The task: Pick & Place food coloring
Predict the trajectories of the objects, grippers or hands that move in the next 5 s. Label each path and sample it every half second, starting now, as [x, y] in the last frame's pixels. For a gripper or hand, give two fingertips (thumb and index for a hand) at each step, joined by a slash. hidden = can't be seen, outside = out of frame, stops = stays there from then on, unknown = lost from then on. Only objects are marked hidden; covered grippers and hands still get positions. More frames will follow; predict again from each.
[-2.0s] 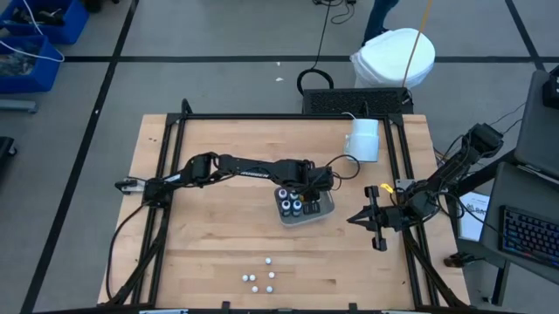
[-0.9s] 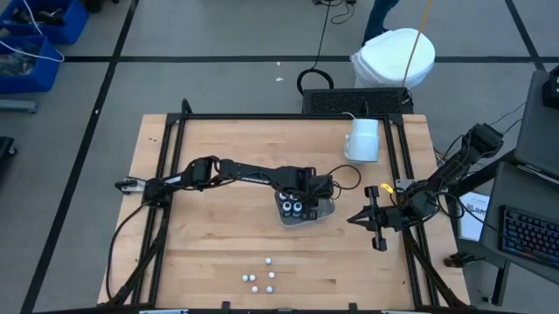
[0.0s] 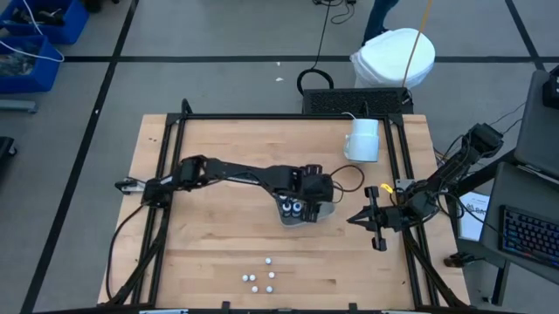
robot's left gripper: [323, 186]/[321, 202] [288, 198]/[286, 205] [267, 217]/[267, 217] [266, 213]/[266, 214] [268, 204]/[268, 204] [269, 200]/[269, 200] [273, 200]/[273, 200] [274, 195]/[274, 195] [268, 195]/[268, 195] [247, 222]/[247, 223] [239, 257]/[239, 263]
robot's right gripper: [347, 221]/[347, 221] [347, 221]/[346, 221] [343, 198]/[343, 198] [342, 189]/[342, 189] [336, 191]/[336, 191] [333, 191]/[333, 191] [332, 197]/[332, 197] [329, 206]/[329, 206] [329, 208]/[329, 208] [330, 223]/[330, 223] [333, 241]/[333, 241]

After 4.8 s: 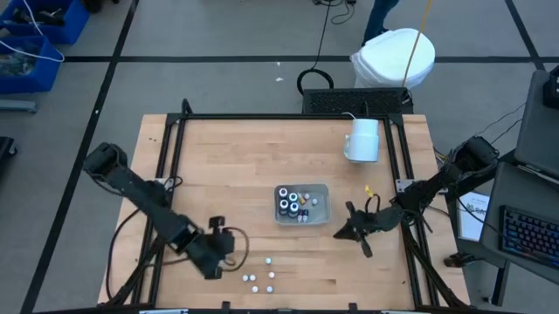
dark food coloring bottle with white cap: [245, 278] [245, 278] [245, 278] [245, 278] [245, 278] [245, 278] [244, 276] [240, 270] [257, 259] [300, 232] [309, 208]
robot's left gripper: [235, 250]/[235, 251] [244, 274]/[242, 287] [247, 274]/[245, 289] [249, 274]/[247, 288] [249, 271]/[248, 285] [247, 275]/[247, 281] [243, 278]/[243, 283] [240, 270]/[240, 275] [262, 258]/[261, 263] [304, 229]/[303, 235] [318, 202]/[318, 207]
robot's right gripper: [333, 237]/[333, 237] [330, 248]/[330, 248] [329, 248]/[329, 248] [329, 248]/[329, 248] [329, 247]/[329, 247] [324, 235]/[324, 235] [324, 235]/[324, 235] [324, 235]/[324, 235] [324, 235]/[324, 235] [328, 236]/[328, 236] [341, 250]/[341, 250]

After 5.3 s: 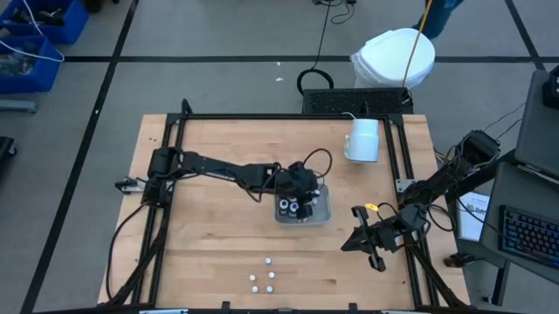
dark food coloring bottle with white cap: [314, 194] hidden hidden hidden hidden hidden hidden [312, 214] stops
white trash bin lid: [397, 54] [397, 54] [397, 54] [397, 54] [397, 53] [396, 30] [397, 41] [397, 54] stops
human hand: outside outside outside [446, 43]/[440, 47] [425, 67]/[425, 73] [431, 26]/[432, 33] [461, 28]/[465, 35] [486, 37]/[492, 44] outside outside outside
robot's left gripper: [317, 190]/[318, 195] [315, 202]/[316, 207] [314, 206]/[315, 211] [322, 206]/[322, 210] [319, 197]/[318, 202] [323, 198]/[322, 202] [321, 198]/[320, 202] [321, 194]/[320, 198] [321, 195]/[320, 199] [320, 198]/[319, 204] [322, 205]/[320, 211]

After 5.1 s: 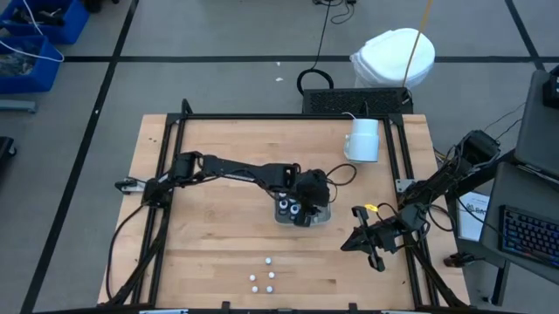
robot's left gripper: [323, 207]/[321, 213] [263, 235]/[263, 236] [226, 232]/[226, 233] [217, 194]/[217, 194] [211, 189]/[211, 189] [209, 208]/[209, 208] [218, 200]/[217, 202] [220, 204]/[219, 207] stops
robot's right gripper: [341, 250]/[341, 250] [341, 250]/[341, 250] [341, 250]/[341, 250] [335, 242]/[335, 242] [335, 243]/[335, 243] [335, 242]/[335, 242] [335, 242]/[335, 242] [282, 258]/[282, 258] [263, 279]/[263, 279] [264, 275]/[263, 271] [272, 282]/[269, 273]

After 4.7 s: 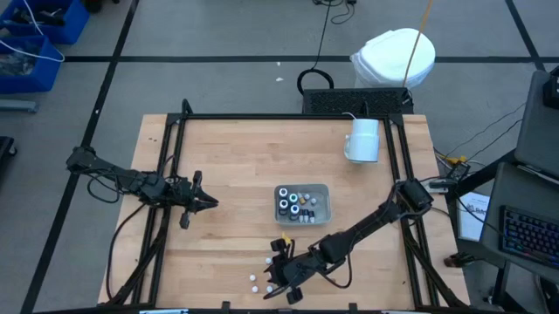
red food coloring bottle with white cap: [272, 275] [272, 275] [272, 275] [272, 275] [271, 275] [271, 275] [274, 270] [288, 248] [303, 225] [309, 214] [309, 210]
robot's right gripper: [266, 279]/[264, 271] [271, 282]/[268, 273] [270, 283]/[267, 273] [270, 281]/[267, 272] [269, 280]/[266, 271] [270, 279]/[268, 272] [269, 277]/[268, 273] [272, 270]/[271, 266] [298, 231]/[298, 226] [307, 205]/[308, 202] [307, 207]/[308, 203]

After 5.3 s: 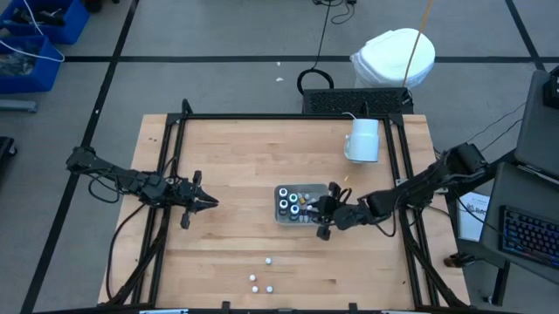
robot's left gripper: [220, 203]/[219, 205] [220, 203]/[219, 206] [220, 203]/[219, 205] [220, 203]/[219, 205] [220, 203]/[219, 206] [220, 203]/[219, 206] [220, 202]/[219, 204] [225, 205]/[224, 207] [243, 224]/[243, 227] [268, 253]/[268, 256] [272, 263]/[272, 266]
robot's right gripper: [305, 209]/[307, 205] [305, 208]/[306, 204] [305, 208]/[306, 204] [304, 208]/[306, 203] [304, 208]/[306, 202] [323, 211]/[323, 207] [339, 213]/[339, 213] [346, 207]/[346, 207] stops

